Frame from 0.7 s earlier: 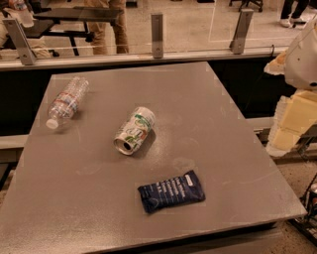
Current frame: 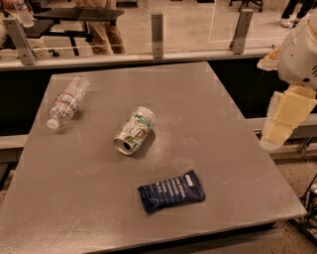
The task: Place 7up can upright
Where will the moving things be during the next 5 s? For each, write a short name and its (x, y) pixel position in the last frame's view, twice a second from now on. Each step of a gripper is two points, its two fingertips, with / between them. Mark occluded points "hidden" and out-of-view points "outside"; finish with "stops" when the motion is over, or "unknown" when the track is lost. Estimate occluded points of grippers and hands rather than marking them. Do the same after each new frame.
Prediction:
green and white 7up can: (135, 130) (135, 130) (135, 130) (135, 130) (135, 130) (134, 129) (133, 128) (135, 121) (143, 102) (149, 87) (153, 88)
robot gripper with yellow fingers: (268, 147)/(259, 66) (234, 132)/(217, 55) (201, 116)/(176, 44) (185, 128)/(143, 72) (170, 140)/(110, 100) (161, 139)/(112, 110) (151, 139)/(114, 119) (145, 132)/(119, 117) (149, 114)/(130, 93) (151, 100)/(140, 75) (150, 100)/(145, 75)

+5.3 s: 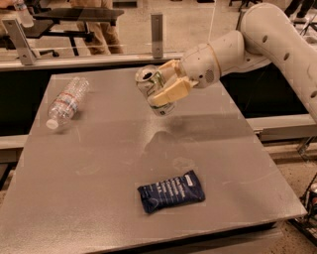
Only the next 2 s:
green and white 7up can: (156, 90) (156, 97) (156, 104) (156, 110) (157, 114)
robot gripper with yellow fingers: (150, 102)/(148, 77) (149, 108)/(150, 83) (148, 114)/(151, 89) (151, 122)/(152, 91) (161, 137)/(153, 86)

